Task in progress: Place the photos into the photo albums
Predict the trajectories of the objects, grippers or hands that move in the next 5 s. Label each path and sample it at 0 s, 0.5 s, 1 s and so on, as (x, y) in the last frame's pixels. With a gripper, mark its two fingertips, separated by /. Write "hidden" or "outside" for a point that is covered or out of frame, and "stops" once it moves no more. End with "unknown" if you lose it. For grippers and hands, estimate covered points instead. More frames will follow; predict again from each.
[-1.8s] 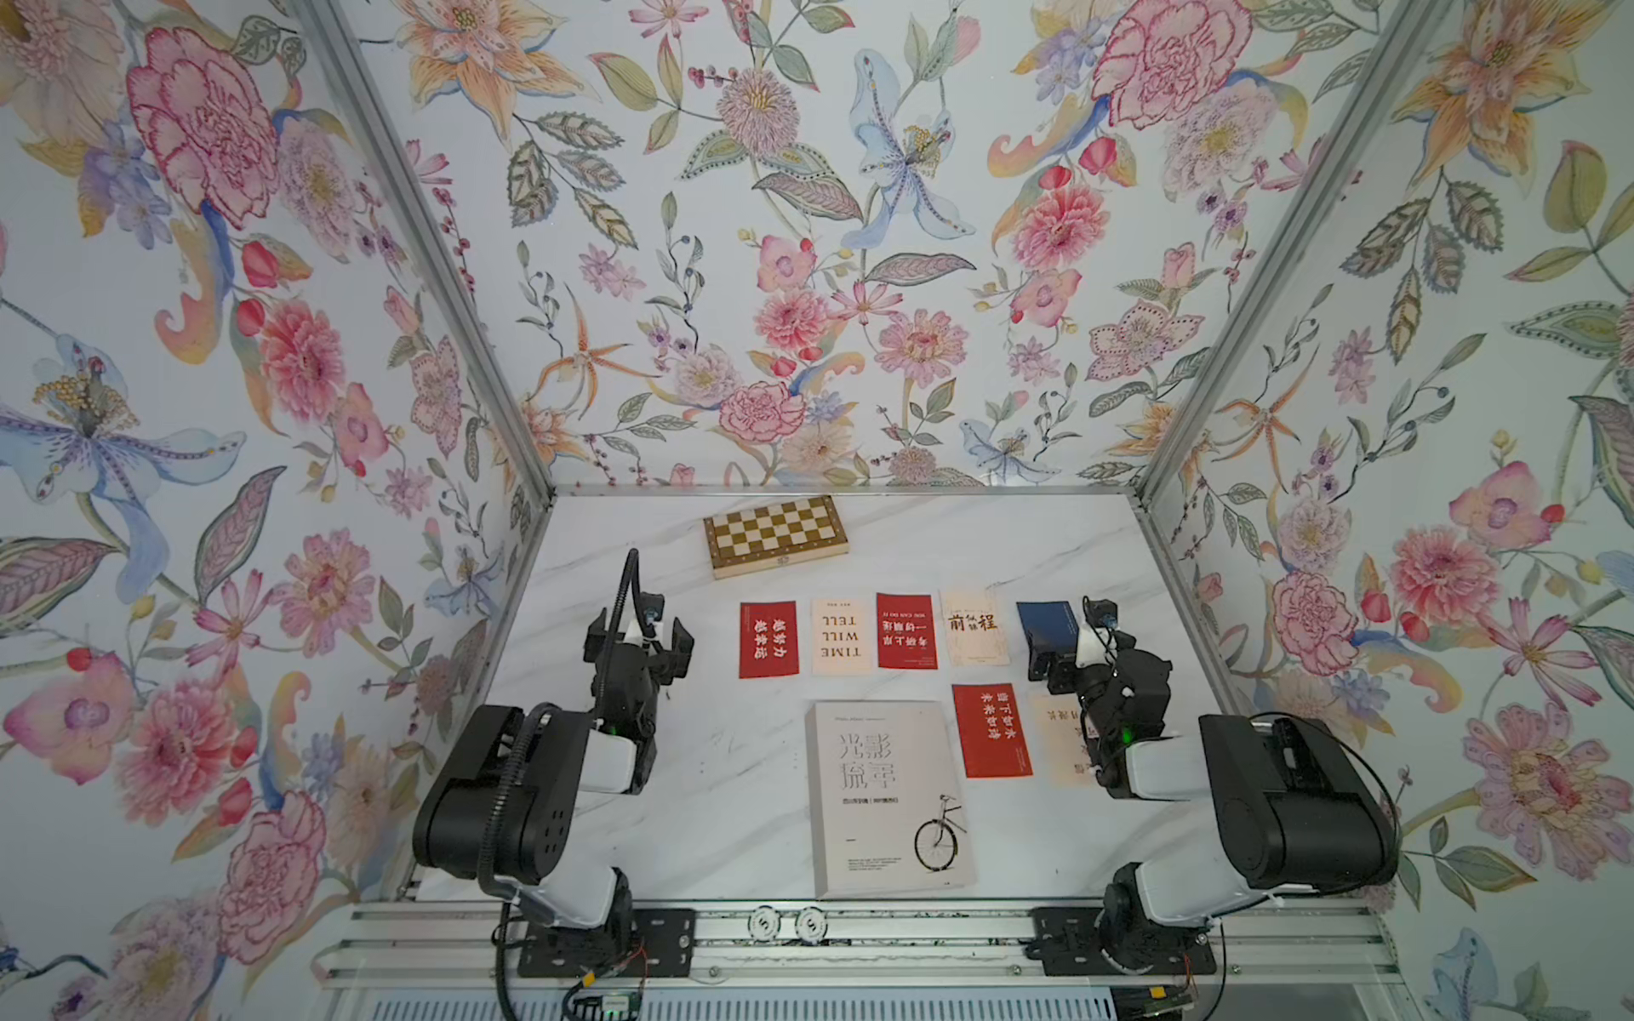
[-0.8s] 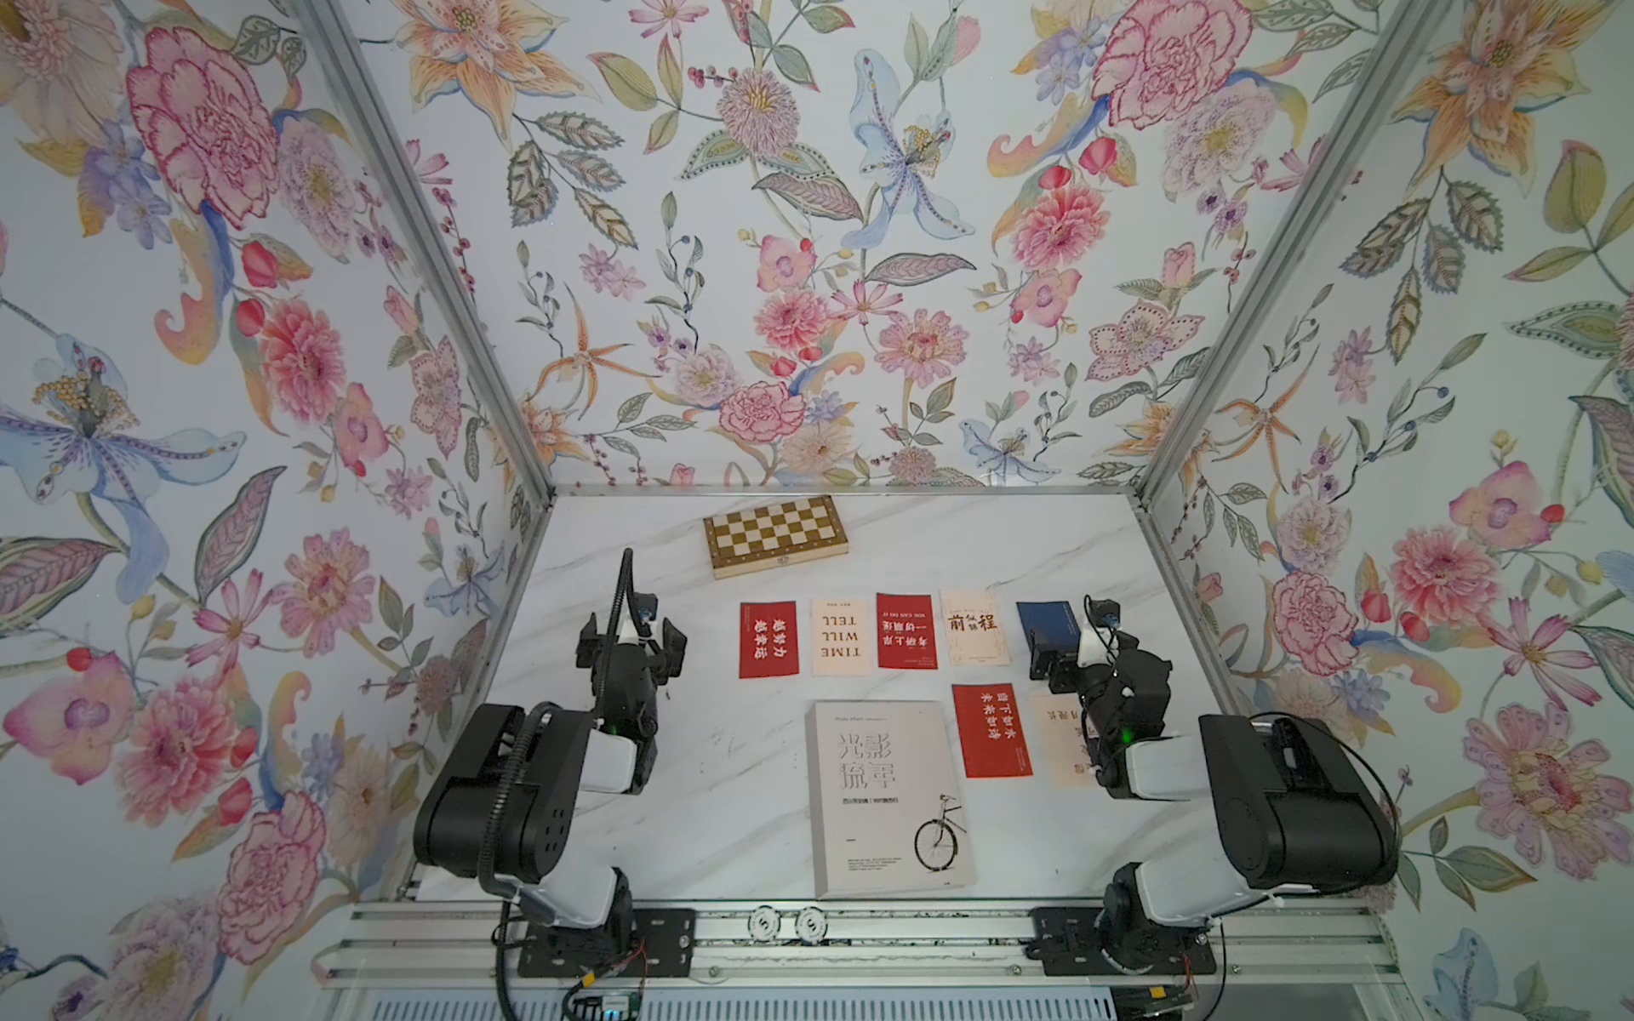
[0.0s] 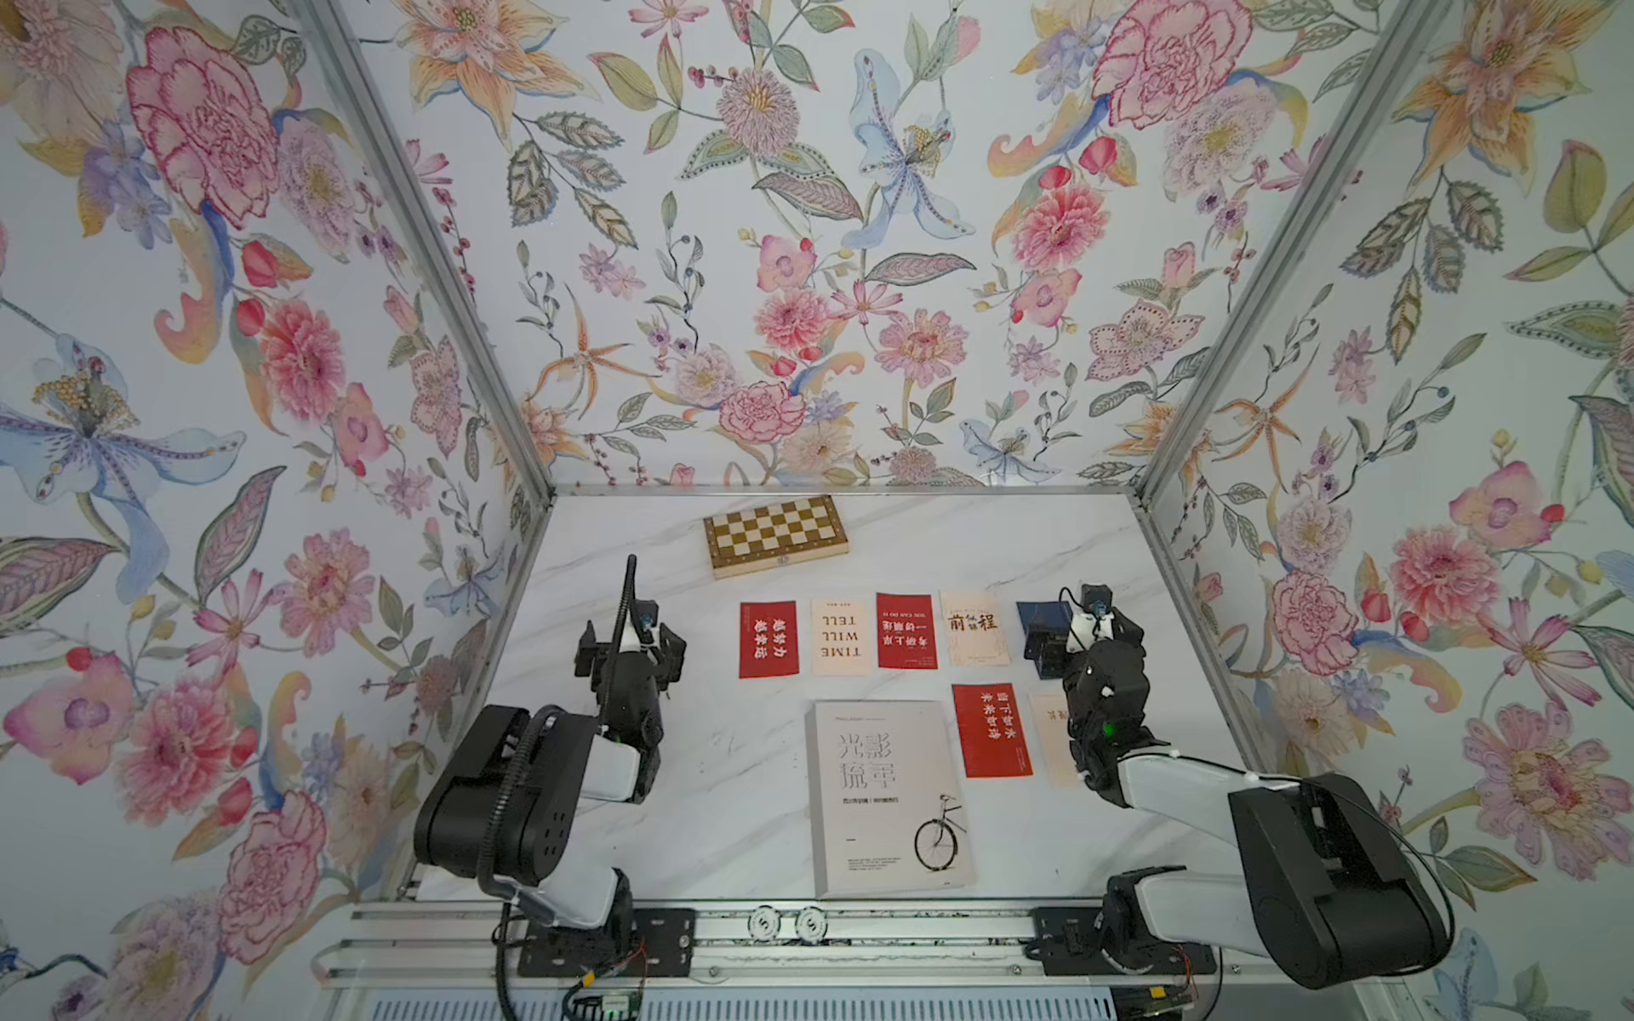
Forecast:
photo album with bicycle cover: (891, 794) (891, 794) (891, 794) (891, 794) (891, 794) (891, 794) (891, 794) (891, 789) (881, 784) (871, 780) (856, 776)
robot's left gripper: (597, 624)/(660, 627) (638, 595)/(704, 602) (692, 631)/(765, 644) (750, 715)/(811, 742) (782, 755)/(833, 781) (796, 773)/(845, 796) (812, 774)/(858, 795) (812, 768)/(858, 788) (792, 750)/(839, 765) (798, 736)/(842, 752) (747, 721)/(795, 729)
robot's right gripper: (1041, 608)/(1110, 612) (1057, 582)/(1124, 601) (1013, 638)/(1074, 658) (935, 702)/(993, 706) (913, 761)/(958, 763) (911, 782)/(953, 786) (907, 783)/(944, 788) (908, 768)/(947, 771) (879, 760)/(916, 755) (849, 756)/(886, 748) (797, 745)/(828, 731)

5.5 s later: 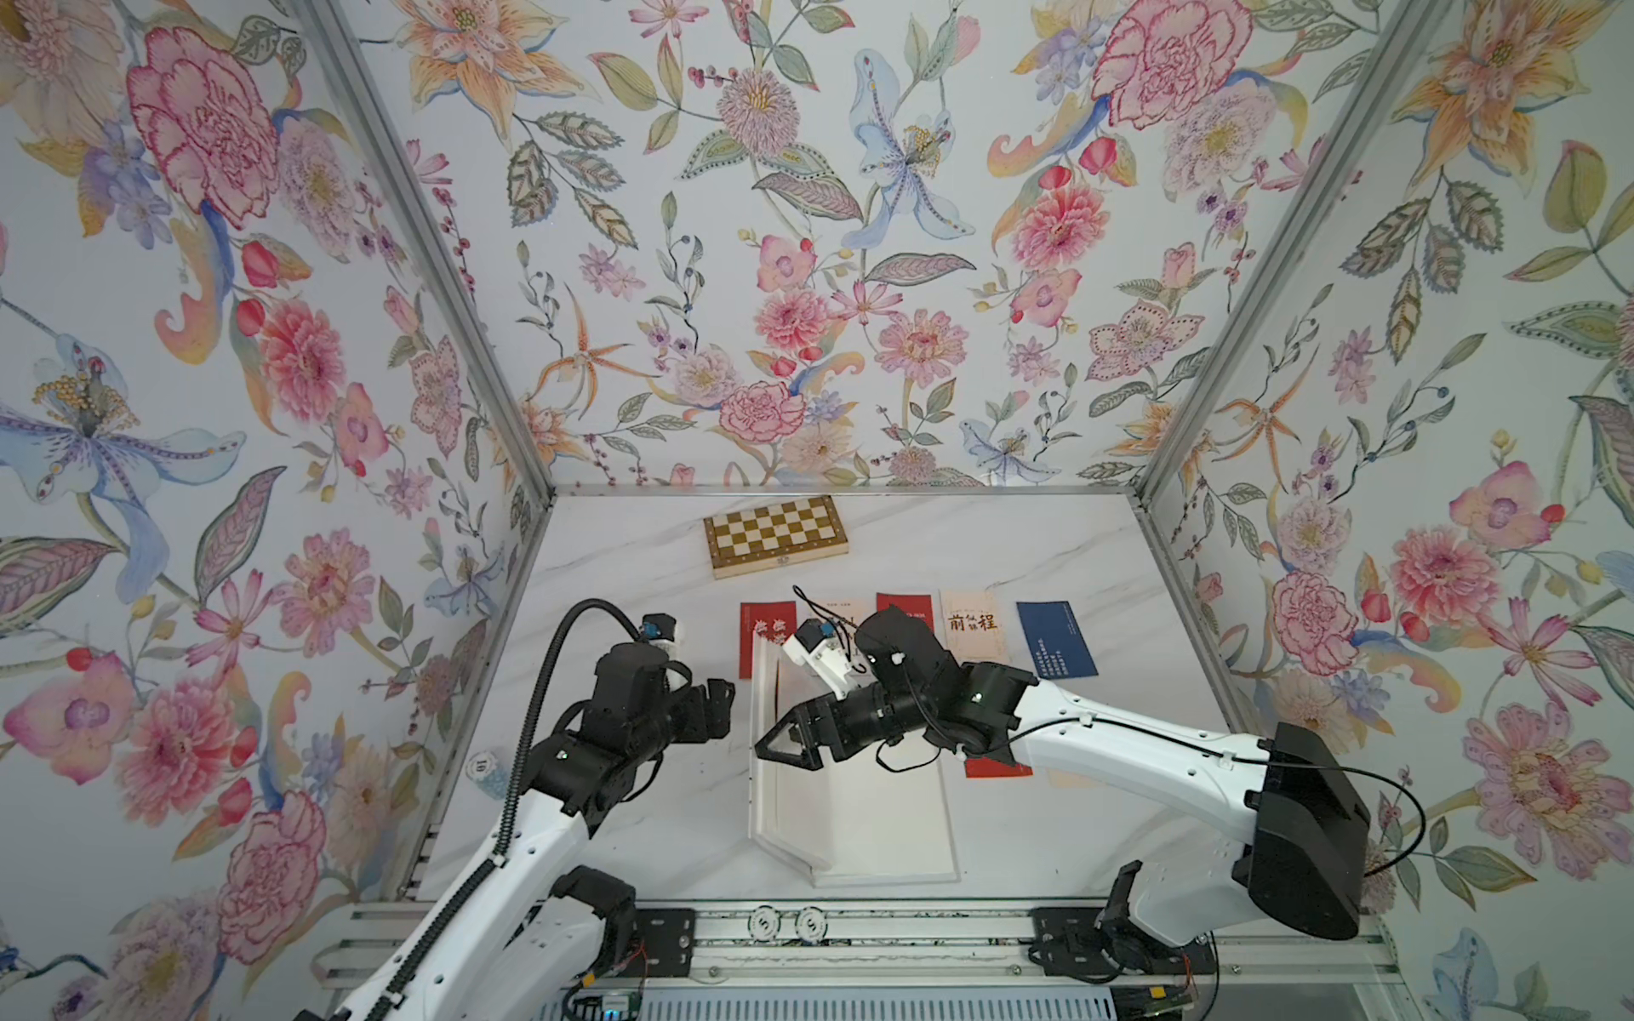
photo album with bicycle cover: (835, 776) (804, 788) stops
robot's left gripper: (677, 691)/(732, 690) (648, 678)/(707, 676) (666, 684)/(723, 685) (661, 730)/(717, 726) (653, 752)/(709, 743) (646, 755)/(705, 745) (652, 754)/(711, 741) (658, 745)/(715, 731) (695, 673)/(732, 667) (731, 641)/(755, 638) (733, 637)/(747, 634)
robot's right gripper: (759, 751)/(790, 736) (769, 741)/(802, 730) (795, 732)/(830, 723) (829, 710)/(884, 715) (850, 695)/(908, 699) (840, 693)/(896, 694) (839, 693)/(895, 695) (837, 691)/(892, 693) (807, 668)/(851, 667) (785, 656)/(814, 660) (780, 660)/(803, 666)

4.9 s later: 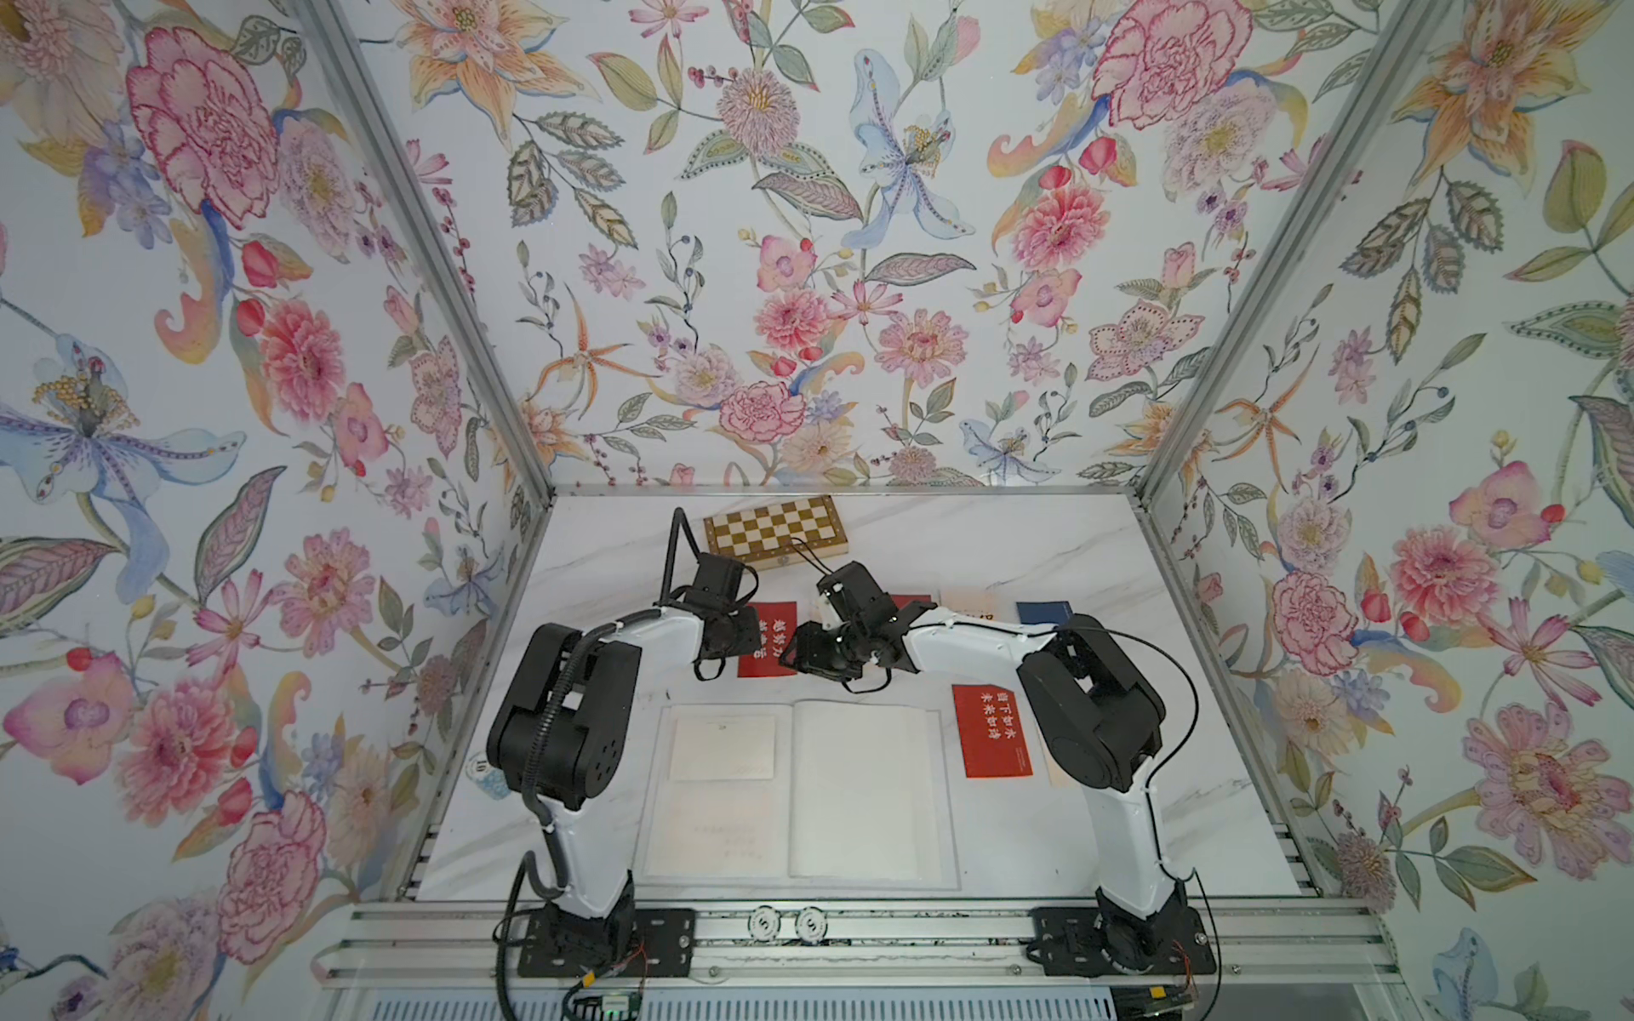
robot's right gripper: (780, 660)/(804, 666) (781, 655)/(803, 663) (774, 652)/(794, 661) (775, 639)/(793, 651) (777, 633)/(793, 646) (776, 632)/(789, 646) (775, 618)/(787, 635) (773, 599)/(785, 621) (770, 600)/(782, 623) (765, 602)/(776, 620) (762, 611)/(773, 621)

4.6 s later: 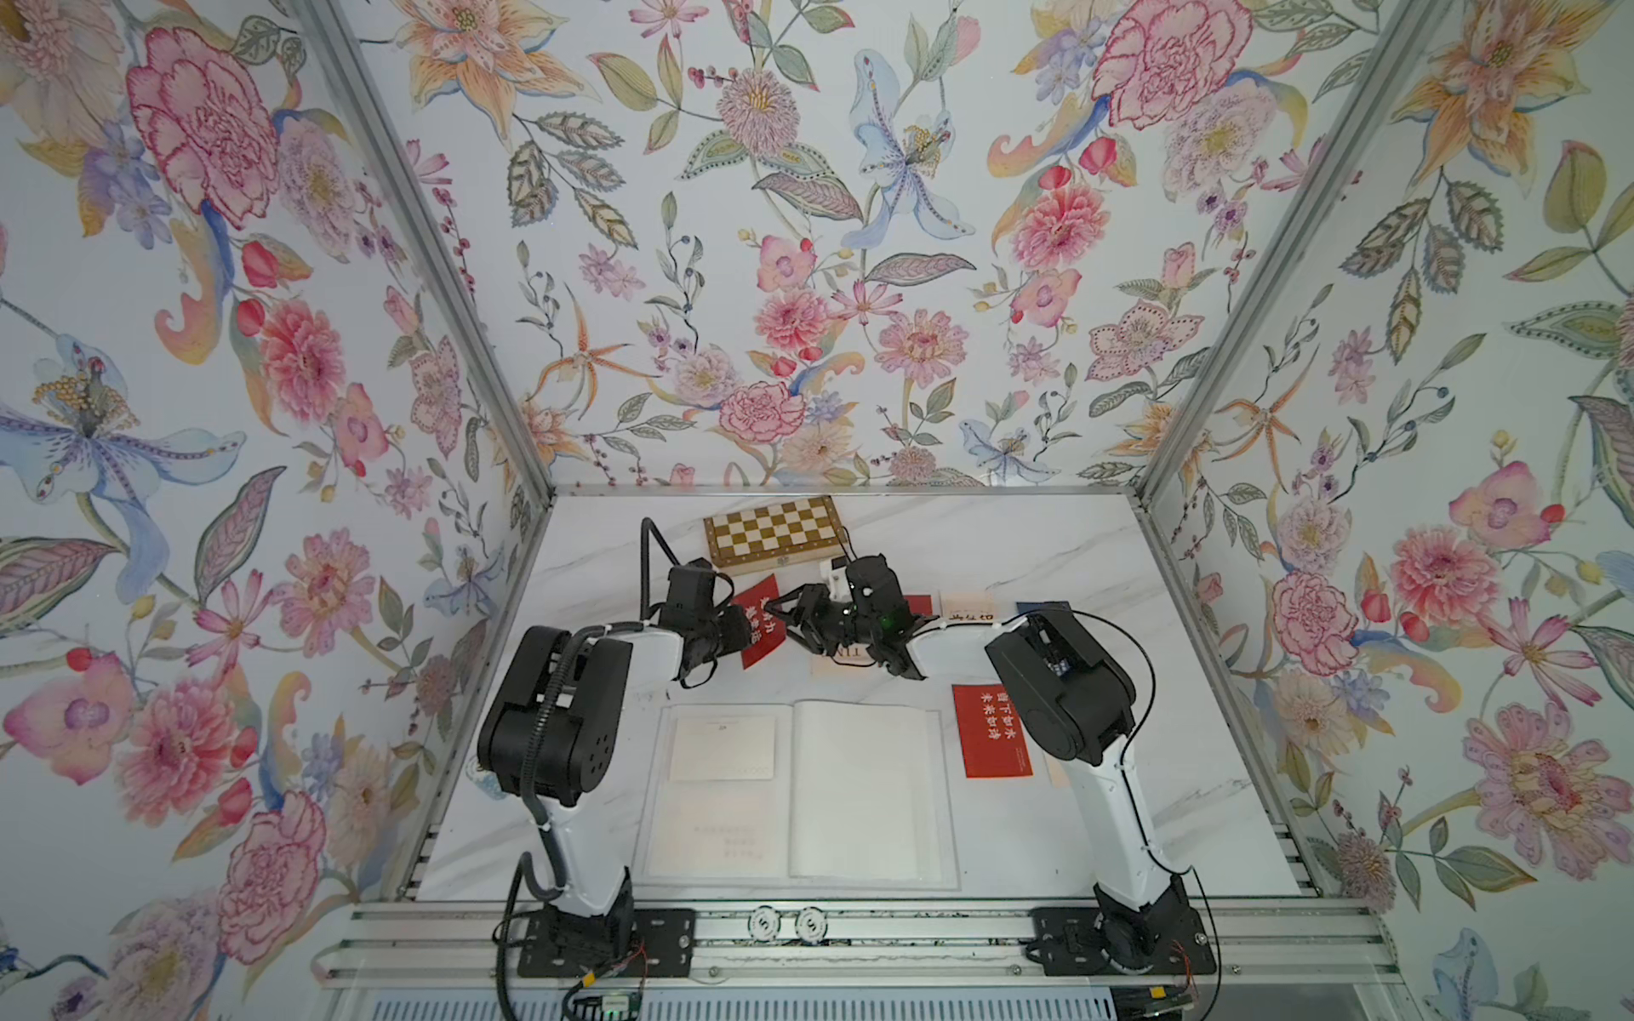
red card with white Chinese text: (758, 620) (758, 620) (760, 622) (783, 616) (821, 615) (829, 666) (834, 683) (836, 677) (827, 669) (800, 657) (784, 643)
robot's left gripper: (738, 632)/(751, 628) (740, 632)/(753, 627) (741, 632)/(754, 628) (724, 642)/(764, 629) (741, 614)/(781, 604) (775, 625)/(809, 626) (803, 638)/(824, 639) (818, 639)/(822, 639) (822, 634)/(822, 634) (773, 626)/(773, 626) (751, 618)/(751, 618)
robot's right gripper: (765, 606)/(777, 624) (765, 615)/(775, 624) (775, 627)/(775, 627) (801, 634)/(801, 634) (846, 625)/(846, 625) (858, 691)/(858, 691) (860, 685)/(860, 685) (863, 683)/(863, 683) (861, 681)/(863, 685) (865, 668)/(875, 676) (834, 687)/(846, 699)

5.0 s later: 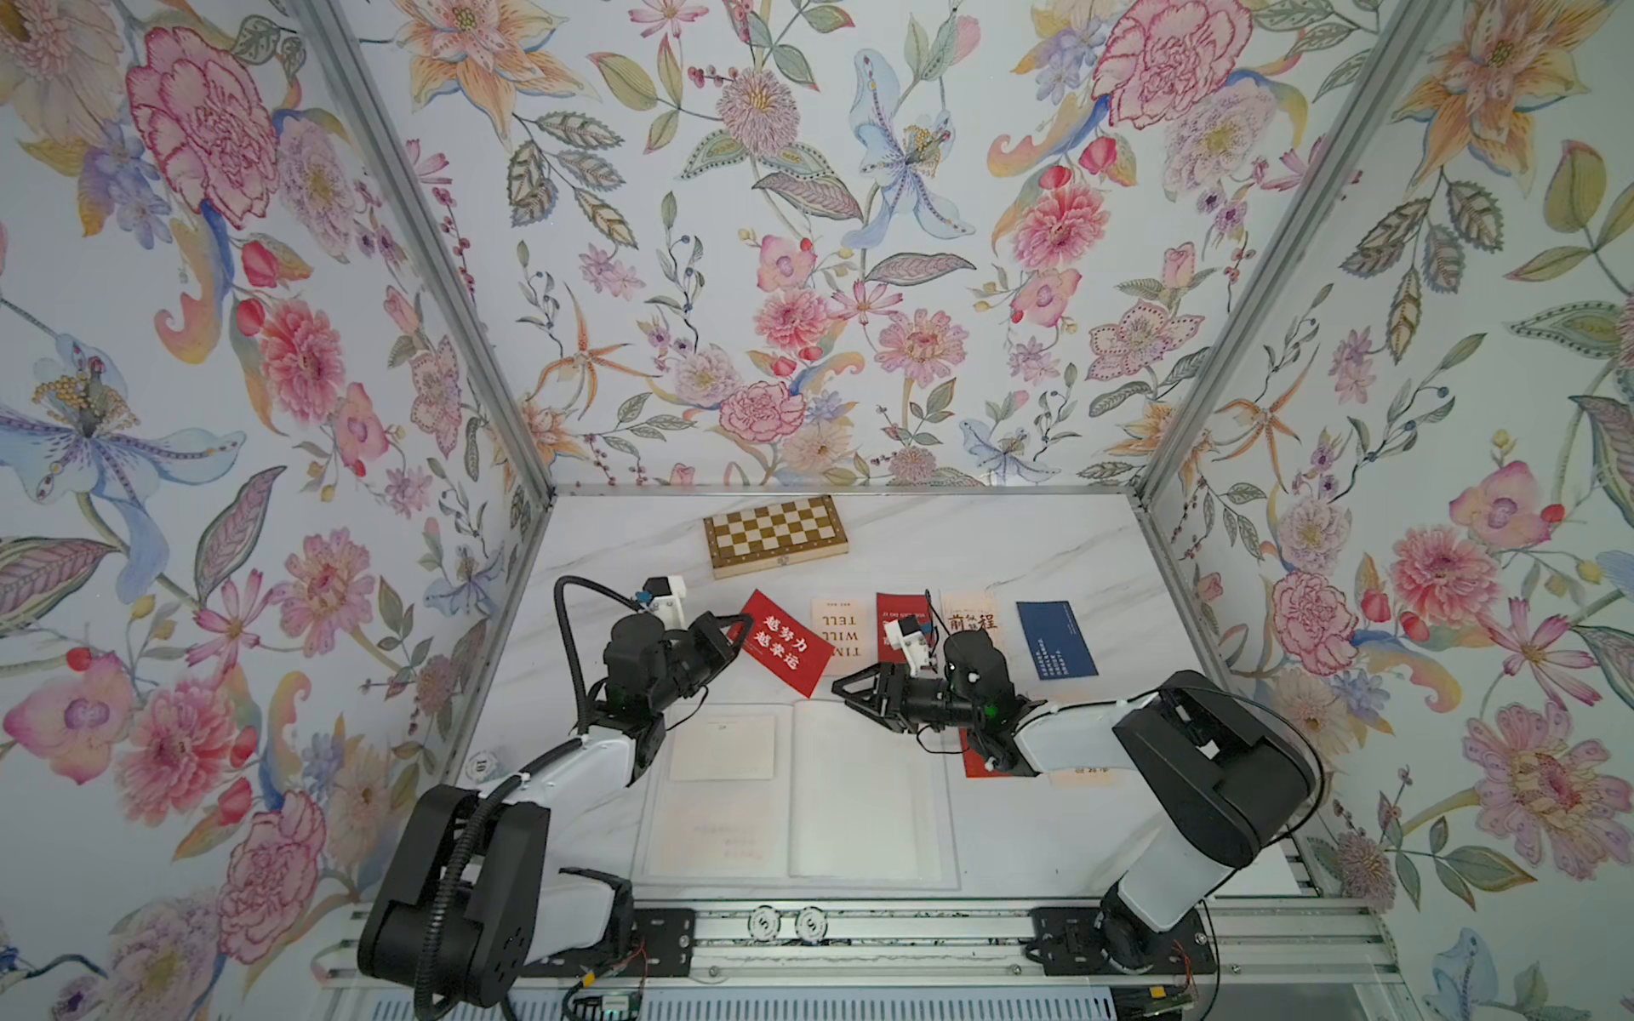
red card with white Chinese text: (784, 643) (784, 640) (782, 637) (785, 634) (802, 666) (822, 753) (827, 799) (822, 808) (820, 812) (812, 822) (795, 828)
robot's left gripper: (751, 618)/(751, 618) (751, 615)/(751, 615) (751, 617)/(751, 617) (738, 638)/(754, 623) (696, 667)/(729, 653) (695, 704)/(732, 694) (697, 726)/(735, 720) (697, 719)/(736, 714) (696, 721)/(735, 717) (686, 726)/(728, 721) (665, 736)/(708, 728)
robot's right gripper: (834, 687)/(846, 699) (814, 662)/(820, 673) (807, 649)/(808, 653) (810, 641)/(810, 642) (837, 665)/(837, 665) (851, 752)/(851, 752) (853, 795)/(854, 795) (847, 803)/(848, 803) (843, 806)/(844, 806) (841, 814)/(841, 814) (837, 821)/(837, 821)

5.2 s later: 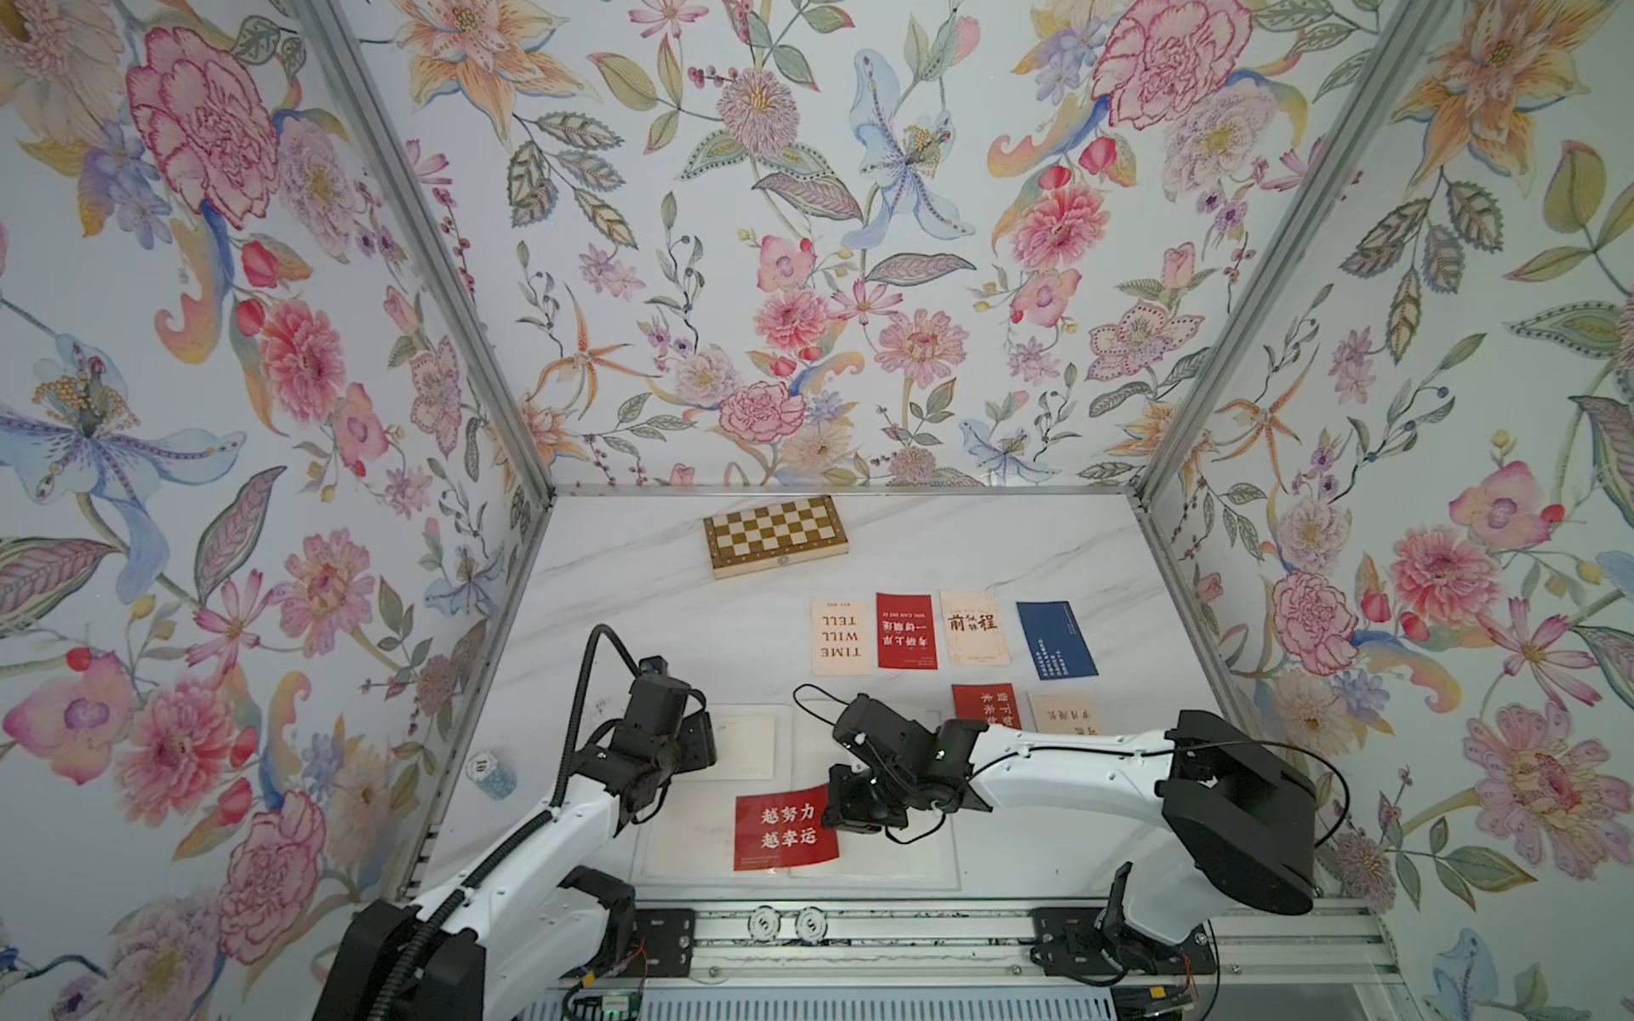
red card with white Chinese text: (786, 827) (781, 827) (767, 828) (738, 830) (722, 832) stops
robot's left gripper: (664, 738)/(708, 730) (665, 751)/(708, 741) (666, 752)/(708, 742) (667, 752)/(709, 742) (666, 757)/(708, 747) (665, 739)/(708, 732) (720, 712)/(754, 714) (821, 727)/(850, 737) (837, 748)/(865, 760) (819, 749)/(848, 761) (803, 752)/(832, 763)
robot's right gripper: (823, 822)/(825, 822) (806, 819)/(829, 821) (793, 824)/(815, 824) (766, 833)/(787, 833) (750, 839)/(772, 839) (762, 831)/(787, 830) (823, 768)/(846, 771) (882, 735)/(906, 742) (895, 739)/(918, 746) (890, 743)/(914, 749) (880, 752)/(904, 758)

